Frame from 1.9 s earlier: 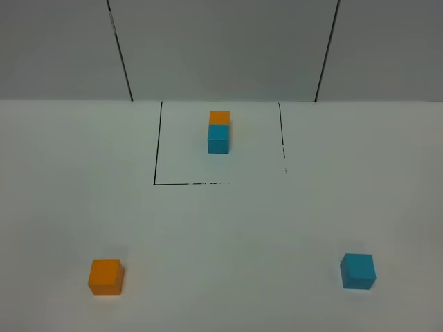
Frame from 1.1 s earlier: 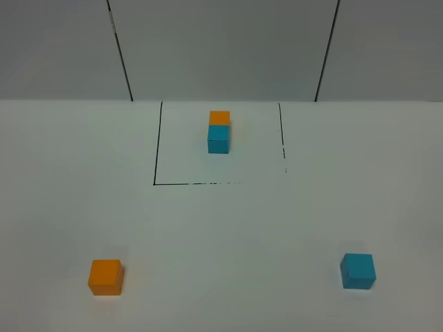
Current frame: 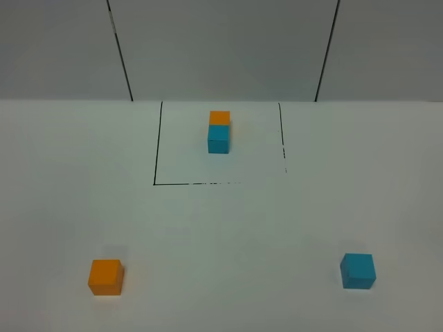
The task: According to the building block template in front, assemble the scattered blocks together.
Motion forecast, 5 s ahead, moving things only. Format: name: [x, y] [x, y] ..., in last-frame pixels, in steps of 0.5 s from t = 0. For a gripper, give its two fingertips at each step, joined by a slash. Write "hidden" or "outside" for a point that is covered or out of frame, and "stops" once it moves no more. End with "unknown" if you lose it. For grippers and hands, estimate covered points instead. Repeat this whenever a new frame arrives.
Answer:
orange cube: [106, 277] [106, 277] [106, 277] [106, 277] [106, 277] [106, 277] [106, 277] [106, 277] [105, 277] [104, 253] hidden
left gripper: outside outside outside outside [63, 269]/[129, 272] [77, 281]/[140, 282] [81, 286]/[138, 288] [84, 289]/[132, 291] [88, 292]/[124, 293] [89, 261]/[115, 269] [127, 220]/[111, 234]

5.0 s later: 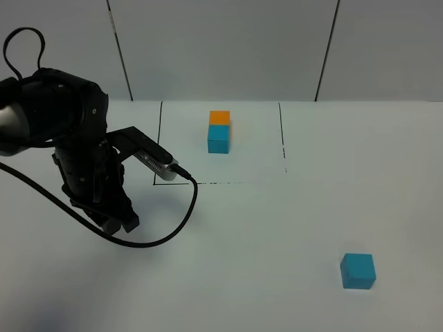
orange cube: hidden [141, 214] [182, 230] [204, 237] stops
left gripper: [127, 220]/[111, 234] [139, 219]/[133, 240] [183, 235]/[174, 258] [203, 242]/[194, 266] [205, 242]/[196, 267] [208, 228]/[200, 270] [205, 214]/[196, 261] outside outside outside outside

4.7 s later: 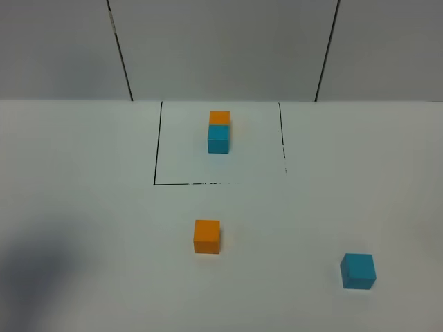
right gripper: outside outside outside outside outside outside outside outside outside [349, 260]/[420, 263] [336, 271]/[406, 274]

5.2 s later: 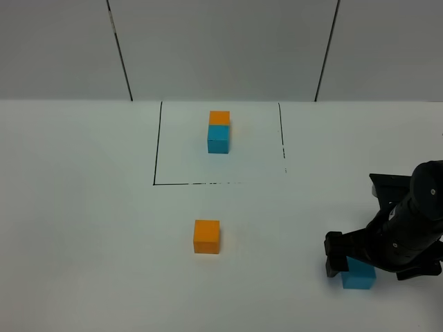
blue cube: [358, 271] [358, 271] [358, 271] [366, 271] hidden [258, 217] [250, 232] [245, 239] [241, 239] [236, 238] [234, 236]
right gripper: [330, 276]/[399, 279] [326, 282]/[392, 284] [328, 285]/[392, 286] [349, 289]/[385, 288] [340, 260]/[363, 252] [282, 250]/[281, 229] [256, 261]/[253, 237] [249, 269]/[247, 243] [245, 270]/[243, 245] [242, 271]/[240, 245] [240, 270]/[238, 244]

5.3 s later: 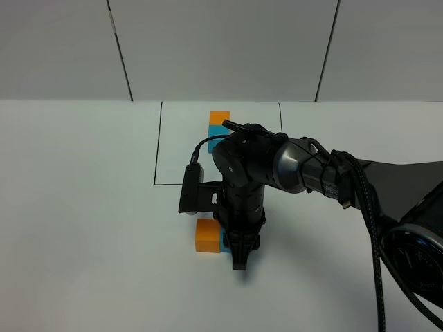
right gripper: [239, 269]/[237, 243] [243, 272]/[239, 246] [241, 273]/[239, 246] [240, 251]/[250, 207] [287, 177]/[333, 148] [360, 184]/[421, 173] [419, 215]/[442, 214] [378, 237]/[386, 224] [307, 252]/[312, 223] [237, 268]/[237, 221] [222, 277]/[223, 229]

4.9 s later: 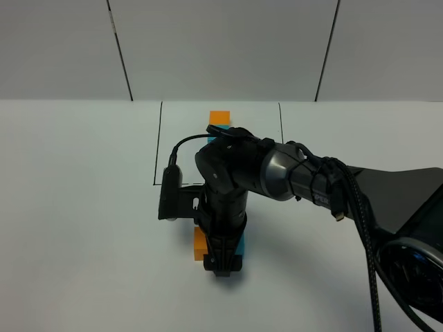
orange cube: [206, 243] [206, 243] hidden hidden hidden hidden hidden hidden hidden [216, 217] [216, 217]
blue cube: [231, 242] [231, 242] [231, 240] [231, 237] [229, 236] [220, 238] stops
right gripper: [222, 275]/[223, 228] [219, 282]/[221, 233] [218, 264]/[230, 232] [217, 247]/[238, 232] [214, 234]/[243, 232] [205, 237]/[234, 236] [187, 236]/[245, 234] outside outside outside outside

